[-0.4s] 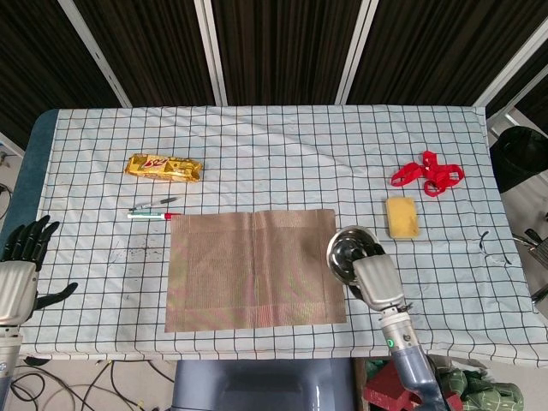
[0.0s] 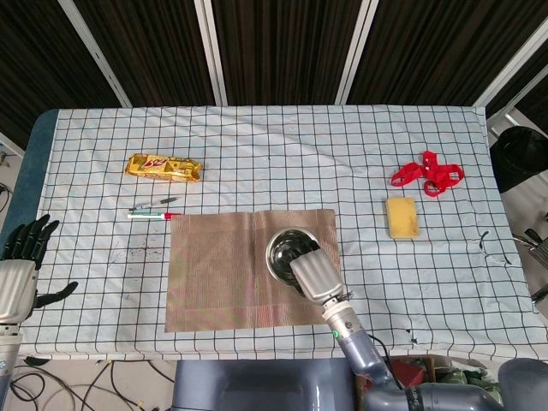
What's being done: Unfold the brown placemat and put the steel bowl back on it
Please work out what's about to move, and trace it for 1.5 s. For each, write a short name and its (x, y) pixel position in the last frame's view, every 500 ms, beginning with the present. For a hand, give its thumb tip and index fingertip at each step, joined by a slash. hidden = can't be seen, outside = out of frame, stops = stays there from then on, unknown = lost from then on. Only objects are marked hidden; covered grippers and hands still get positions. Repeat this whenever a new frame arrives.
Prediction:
steel bowl: (294, 256) (280, 262) stops
right robot hand: (291, 282)/(288, 254) (280, 285)/(273, 262) (327, 293)/(313, 248) (432, 299)/(439, 237)

